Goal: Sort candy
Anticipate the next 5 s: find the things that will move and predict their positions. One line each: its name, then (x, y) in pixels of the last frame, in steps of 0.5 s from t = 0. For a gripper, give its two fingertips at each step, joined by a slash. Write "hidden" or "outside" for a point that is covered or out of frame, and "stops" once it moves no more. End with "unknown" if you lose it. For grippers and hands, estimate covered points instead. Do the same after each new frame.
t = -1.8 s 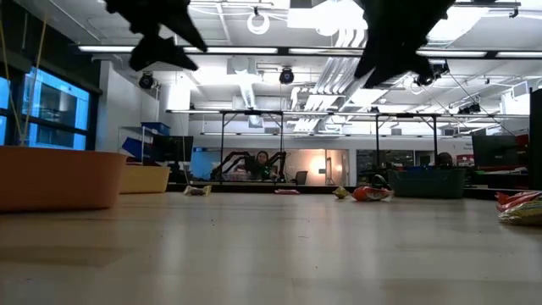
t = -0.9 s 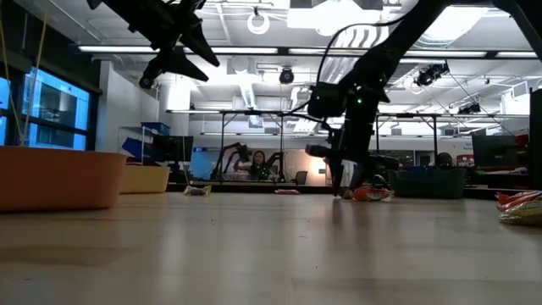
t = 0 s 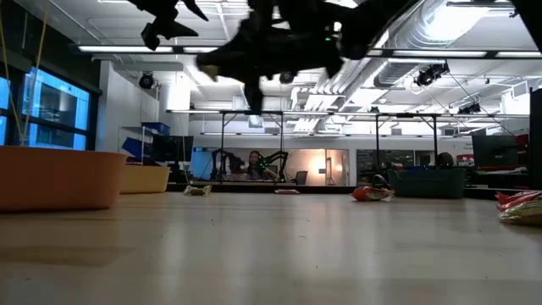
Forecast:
small yellow candy: (209, 71) (108, 108) hidden hidden hidden hidden hidden hidden hidden hidden hidden
small yellow candy: (197, 191) (197, 191) (197, 191) (197, 191) (197, 191) (197, 191) (197, 191) (197, 191) (196, 190) (177, 138) (105, 116)
robot's left gripper: (198, 33)/(207, 20) (208, 22)/(214, 6) outside (181, 39)/(190, 26) (200, 127)/(212, 120) (198, 171)/(209, 170) (196, 169)/(205, 167) (197, 172)/(204, 171) (188, 197)/(196, 198) (186, 144)/(187, 143) (63, 106)/(63, 104)
robot's right gripper: (197, 68)/(197, 69) (92, 97)/(93, 100) (115, 108)/(128, 122) (207, 123)/(218, 136) (254, 73)/(262, 83) (281, 40)/(287, 50) (331, 29)/(337, 39) (368, 48)/(377, 65) (364, 47)/(373, 63) (364, 46)/(372, 62) (343, 23)/(348, 42)

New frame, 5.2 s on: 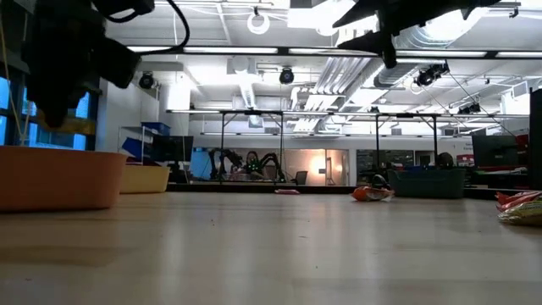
small pink candy: (287, 191) (287, 191) (287, 191) (287, 191) (237, 135) (188, 79) hidden hidden hidden hidden hidden
robot's left gripper: (57, 130)/(59, 127) (133, 120)/(142, 109) (208, 77)/(218, 63) (215, 70)/(224, 55) (226, 53)/(234, 37) outside outside outside outside outside outside
robot's right gripper: (331, 28)/(337, 47) (312, 61)/(320, 75) (292, 149)/(303, 152) (283, 189)/(293, 191) (284, 192)/(284, 192) (203, 86)/(203, 86) (100, 70)/(101, 73) (100, 83)/(116, 109) (292, 140)/(304, 140) (361, 185)/(373, 183) (367, 200)/(377, 198)

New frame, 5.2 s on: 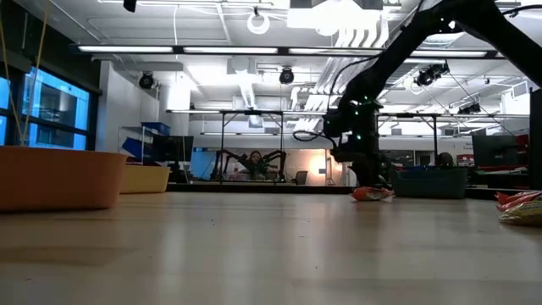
small pink candy: hidden (248, 119) (148, 73) hidden hidden hidden hidden hidden hidden hidden hidden
orange plastic bin: (53, 179) (53, 179) (53, 179) (53, 179) (53, 179) (53, 179) (53, 179) (86, 180) (139, 180) (149, 180) (149, 180)
robot's left gripper: outside outside outside outside outside (167, 69)/(176, 56) (99, 157)/(99, 157) (148, 173)/(148, 173) (190, 146)/(190, 146) (204, 58)/(204, 58) (202, 51)/(202, 51)
robot's right gripper: (365, 200)/(367, 200) (261, 132)/(261, 132) (148, 60)/(149, 62) (85, 87)/(104, 114) (220, 124)/(222, 137) (330, 135)/(330, 149) (328, 105)/(334, 117) (318, 95)/(323, 106) (316, 86)/(320, 97) (340, 114)/(346, 120) (363, 160)/(371, 162)

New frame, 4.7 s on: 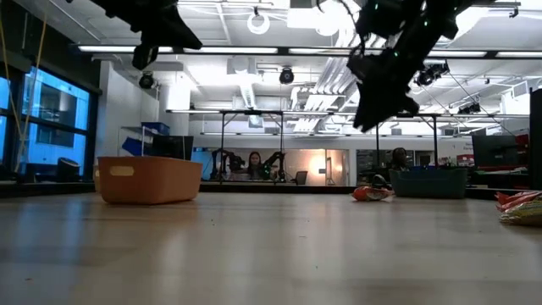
red candy packet: (372, 194) (373, 194) (377, 194) (395, 193) (413, 193) (427, 192) (425, 193) (417, 193) (389, 195) (366, 196) (366, 196)
dark green plastic bin: (429, 183) (429, 183) (429, 183) (429, 183) (429, 183) (428, 183) (423, 182) (418, 182) (405, 184) (395, 185) (395, 185)
robot's right gripper: (356, 130)/(363, 134) (368, 183)/(372, 181) (378, 210)/(379, 208) (386, 125)/(390, 123) (404, 144)/(412, 144) (423, 177)/(433, 175) (421, 186)/(431, 185) (416, 199)/(416, 199) (393, 200)/(393, 200) (350, 163)/(350, 163) (326, 145)/(327, 146)

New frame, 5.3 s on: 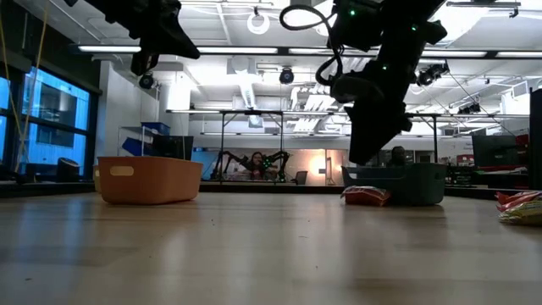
red candy packet: (366, 196) (366, 196) (366, 196) (366, 196) (370, 196) (373, 130) (408, 153) hidden hidden hidden hidden
robot's left gripper: (199, 56)/(199, 56) (200, 54)/(200, 54) (200, 54)/(200, 54) (204, 58)/(204, 58) (206, 65)/(206, 65) stops
robot's right gripper: (354, 163)/(361, 165) (361, 171)/(370, 173) (359, 169)/(369, 173) (368, 187)/(378, 189) (377, 200)/(378, 201) (377, 131)/(377, 131) (423, 155)/(425, 154) (520, 144)/(521, 143) outside outside (456, 125)/(456, 126)

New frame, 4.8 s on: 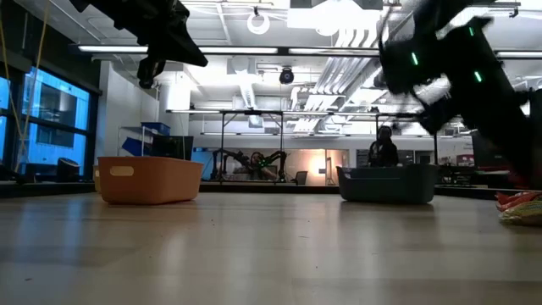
red candy packet: (530, 180) (406, 103) hidden hidden hidden hidden hidden hidden hidden hidden hidden
red candy packet: (519, 200) (519, 200) (519, 200) (520, 201) (515, 184) (436, 142) (384, 156) (383, 179) stops
red candy packet: (523, 204) (523, 204) (523, 204) (523, 204) (523, 204) (523, 204) (523, 204) (523, 204) (526, 203) (501, 182) (383, 111)
robot's right gripper: (532, 175)/(532, 175) (381, 111)/(382, 111) (419, 123)/(424, 124) (497, 180)/(503, 180) (512, 213)/(515, 213) (379, 113)/(379, 113) (380, 126)/(387, 126) (481, 114)/(482, 122) outside outside (390, 127)/(393, 128)

